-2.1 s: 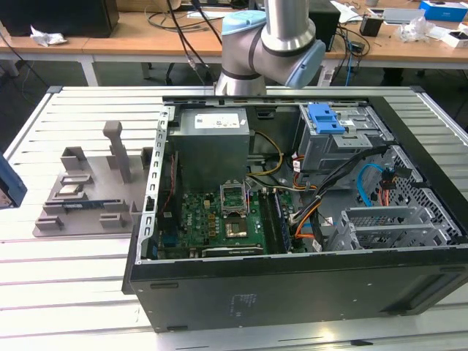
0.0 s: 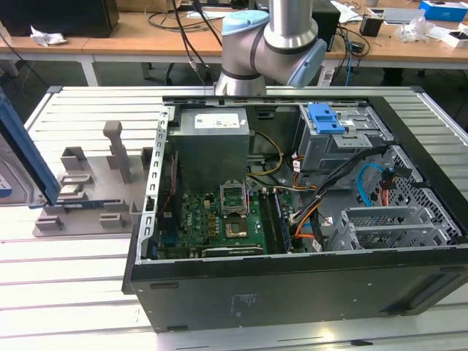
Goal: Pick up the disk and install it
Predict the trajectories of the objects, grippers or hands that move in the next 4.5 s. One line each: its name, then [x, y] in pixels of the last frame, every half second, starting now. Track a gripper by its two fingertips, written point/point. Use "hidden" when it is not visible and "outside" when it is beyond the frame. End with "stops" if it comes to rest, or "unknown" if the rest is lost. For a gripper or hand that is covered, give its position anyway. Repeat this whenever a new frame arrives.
hard disk in blue caddy: [18, 162] [21, 156] [24, 151] [26, 145] [34, 140] [43, 138] [54, 137] [69, 135] [88, 135] [105, 135]
gripper: outside outside outside outside outside [2, 105]/outside [26, 105]/[12, 125] [50, 105]/[38, 125] [74, 105]/[63, 125] [97, 105]/[89, 125]

